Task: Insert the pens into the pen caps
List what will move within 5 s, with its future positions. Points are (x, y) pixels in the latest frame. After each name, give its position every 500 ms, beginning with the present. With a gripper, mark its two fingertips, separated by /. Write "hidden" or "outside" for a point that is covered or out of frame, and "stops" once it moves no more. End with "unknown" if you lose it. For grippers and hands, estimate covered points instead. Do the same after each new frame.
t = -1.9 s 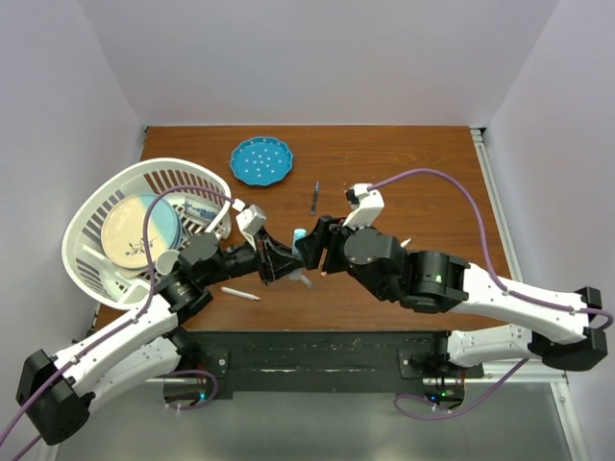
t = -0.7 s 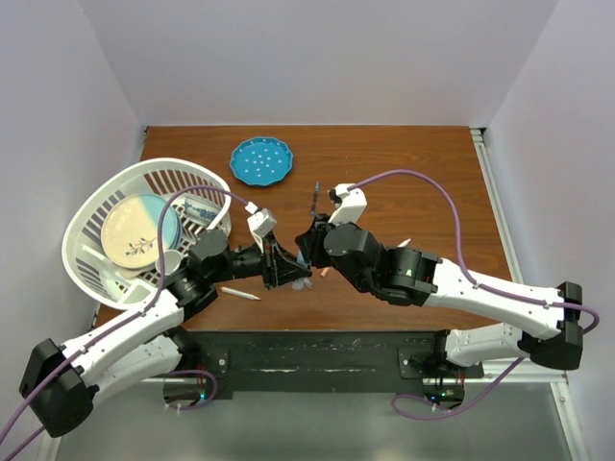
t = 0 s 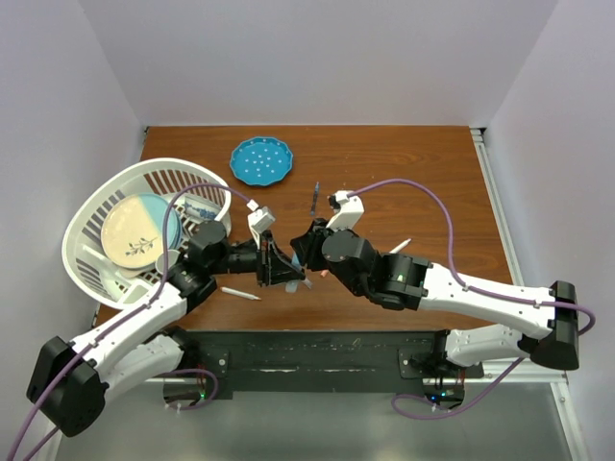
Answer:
light blue highlighter: (294, 267) (303, 251) (320, 242) (332, 245) (337, 253) stops
robot's left gripper: (304, 269)/(304, 271) (304, 248)/(305, 250) (323, 240)/(325, 240) (339, 251)/(342, 250) (332, 254)/(340, 252) (328, 246)/(339, 244) (291, 237)/(316, 240) (268, 240)/(296, 248) (259, 239)/(288, 248) (262, 240)/(291, 250) (299, 250)/(321, 259)
robot's right gripper: (292, 246)/(298, 245) (303, 237)/(324, 233) (348, 239)/(377, 235) (373, 239)/(402, 236) (375, 240)/(404, 237) (373, 242)/(400, 242) (376, 228)/(398, 233) (401, 235)/(413, 243) (401, 243)/(408, 248) (403, 243)/(405, 245) (391, 248)/(392, 249)

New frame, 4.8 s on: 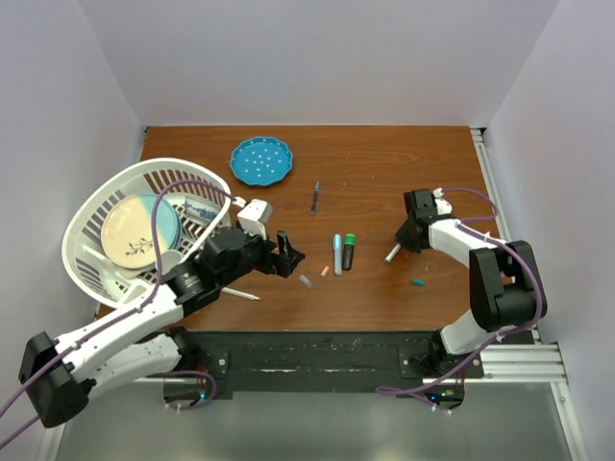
white marker pen: (396, 249) (386, 247) (377, 246) (369, 245) (363, 244) (338, 238) (293, 230) (275, 239) stops
robot's left gripper: (277, 245)/(303, 254) (312, 255)/(333, 263) (346, 249)/(362, 257) (362, 251)/(373, 255) (371, 255)/(372, 255) (342, 242)/(342, 243) (298, 236)/(299, 236) (279, 244)/(281, 245) stops
robot's right gripper: (400, 242)/(401, 244) (385, 246)/(387, 247) (378, 235)/(379, 237) (371, 236)/(373, 237) (370, 235)/(377, 239) (396, 228)/(410, 229) (411, 247)/(421, 243) (411, 260)/(421, 266) (419, 280)/(422, 289) stops

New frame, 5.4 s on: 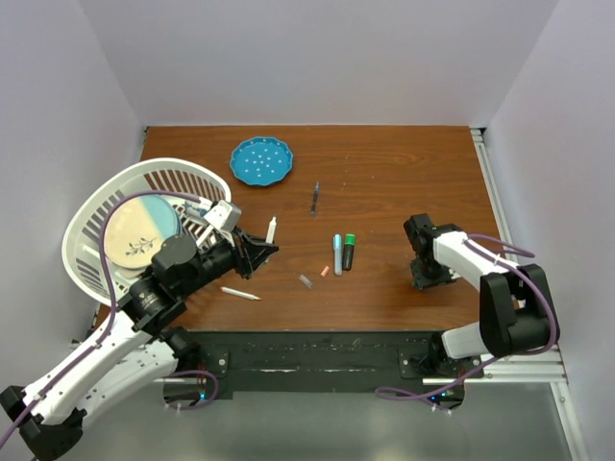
white marker pen: (270, 239) (269, 238) (278, 241) (297, 259) (316, 265) (329, 265) (331, 261) (332, 259) stops
teal pen cap: (417, 282) (412, 274) (399, 271) (380, 267) (362, 249) (349, 230) (346, 230) (344, 229) (342, 231) (341, 234) (341, 236)
robot's left gripper: (275, 243)/(276, 244) (274, 242)/(275, 242) (283, 245)/(284, 246) (303, 265)/(304, 265) (323, 273)/(323, 273) (335, 271)/(336, 271) (336, 266)/(337, 266) stops
robot's right gripper: (420, 282)/(421, 288) (414, 272)/(415, 273) (399, 269)/(399, 270) (378, 267)/(379, 267) (361, 241)/(361, 241) (348, 229)/(349, 229) (345, 230)/(346, 230) (344, 224)/(344, 225) (342, 227)/(343, 227) (342, 230)/(343, 230) (342, 235)/(343, 236)

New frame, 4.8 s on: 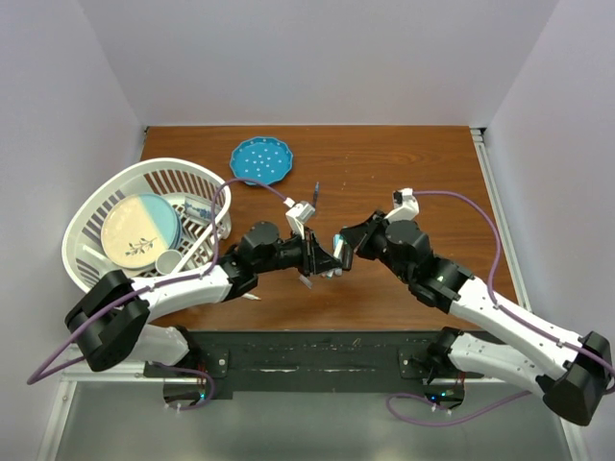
white marker pen: (335, 255) (333, 258) hidden (323, 263) (324, 264) (324, 267) (325, 271) (324, 282) (319, 287) (314, 290) (325, 277)
teal pen cap: (341, 236) (339, 236) (336, 225) hidden (331, 244) (331, 247) (333, 251) (333, 263) (328, 267) hidden hidden
robot's left gripper: (340, 261)/(341, 262) (338, 266)/(338, 266) (335, 252)/(336, 253) (329, 268)/(330, 269) (329, 271)/(329, 272) (329, 272)/(329, 273) (329, 275)/(330, 276) (329, 285)/(329, 286) (322, 287)/(323, 288) (319, 295)/(320, 295) (315, 273)/(319, 280)
robot's right gripper: (342, 232)/(343, 233) (339, 238)/(342, 239) (323, 237)/(339, 241) (322, 230)/(342, 230) (325, 230)/(337, 229) (329, 236)/(331, 236) (330, 243)/(333, 243) (330, 256)/(332, 256) (322, 260)/(324, 261) (315, 271)/(318, 272) (315, 260)/(318, 260)

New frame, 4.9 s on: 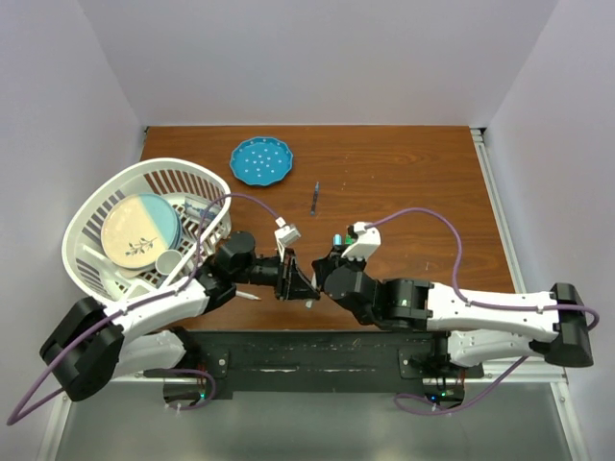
white marker pen: (314, 285) (361, 250) (364, 258) stops
thin dark blue pen: (314, 198) (314, 198) (314, 198) (314, 198) (314, 198) (314, 198) (313, 201) (311, 212) (310, 232) (323, 233) (330, 236)
robot's left gripper: (318, 290)/(319, 292) (296, 247)/(311, 261) (267, 248)/(294, 255) (256, 247)/(284, 253) (296, 203)/(319, 206) (313, 200)/(328, 204) (307, 201)/(320, 204) (312, 207)/(312, 207) (305, 240)/(305, 240) (322, 236)/(322, 236) (327, 247)/(327, 247)
robot's right gripper: (314, 265)/(317, 265) (366, 229)/(369, 229) (372, 245)/(374, 245) (359, 241)/(369, 242) (366, 229)/(377, 230) (371, 231)/(381, 232) (373, 233)/(381, 234) (372, 232)/(381, 233) (351, 231)/(362, 235) (334, 227)/(345, 232) (331, 220)/(339, 224)

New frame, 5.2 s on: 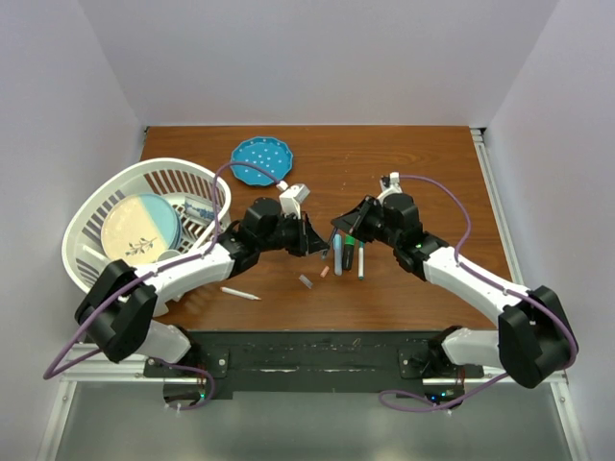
thin dark blue pen: (331, 238) (329, 235) (301, 231) (269, 230) (243, 232) (239, 231) (238, 231) (251, 240) (274, 257) (289, 266) (294, 266)
clear pen cap: (306, 281) (306, 281) (306, 281) (306, 281) (306, 281) hidden hidden hidden (310, 252) (308, 245) (307, 238)
robot's left gripper: (328, 246)/(328, 246) (329, 246)/(330, 246) (312, 245)/(313, 246) (269, 243)/(269, 243) (248, 244)/(248, 244) (244, 242)/(244, 242) (242, 242)/(242, 242) (252, 247)/(252, 247) (275, 269)/(275, 270) (293, 279)/(293, 279) (297, 278)/(297, 278)
robot's right gripper: (335, 222)/(335, 222) (330, 218)/(331, 219) (321, 224)/(328, 227) (306, 244)/(315, 248) (298, 268)/(309, 263) (298, 283)/(307, 275) (299, 285)/(303, 281) (306, 287)/(309, 285) (314, 262)/(317, 261) (309, 242)/(312, 242) (306, 232)/(309, 232)

